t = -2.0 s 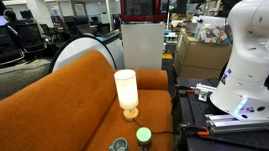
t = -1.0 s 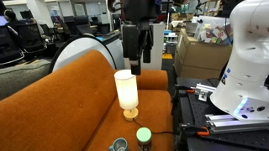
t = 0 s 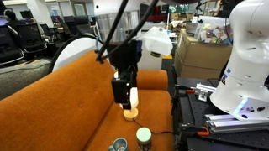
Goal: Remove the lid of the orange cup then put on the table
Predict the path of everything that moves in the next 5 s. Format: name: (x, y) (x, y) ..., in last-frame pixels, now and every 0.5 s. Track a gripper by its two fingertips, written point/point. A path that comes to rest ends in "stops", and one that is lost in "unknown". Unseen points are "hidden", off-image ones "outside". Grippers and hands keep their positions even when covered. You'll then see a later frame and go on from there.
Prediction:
gripper: (132, 87)/(127, 106) (123, 97)/(116, 119) (114, 99)/(105, 121) (104, 125)/outside (98, 135)/outside (102, 140)/outside (102, 149)/outside outside outside outside outside

